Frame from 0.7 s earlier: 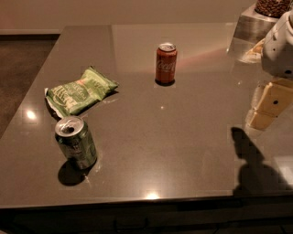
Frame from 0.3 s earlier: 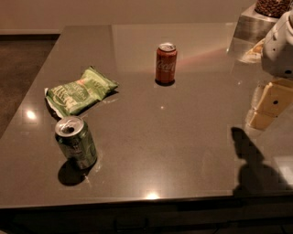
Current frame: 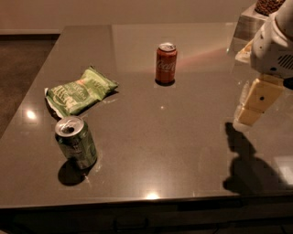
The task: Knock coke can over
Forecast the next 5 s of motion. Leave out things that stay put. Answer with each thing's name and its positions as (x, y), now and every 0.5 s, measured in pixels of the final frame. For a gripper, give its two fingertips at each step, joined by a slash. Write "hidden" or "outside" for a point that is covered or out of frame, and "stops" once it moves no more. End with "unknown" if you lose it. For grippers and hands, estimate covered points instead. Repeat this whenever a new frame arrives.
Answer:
red coke can: (166, 64) (166, 64) (166, 64) (166, 64) (166, 64) (166, 64) (166, 64) (167, 63) (168, 60) (172, 60) (181, 65)
robot gripper: (239, 128)/(237, 58) (210, 111)/(220, 53) (188, 94)/(205, 46) (172, 80)/(194, 39) (163, 70)/(186, 37) (160, 69)/(182, 40) (158, 68)/(177, 43) (158, 66)/(174, 45) (161, 62)/(172, 48) (165, 61)/(172, 51) (173, 68)/(179, 56)

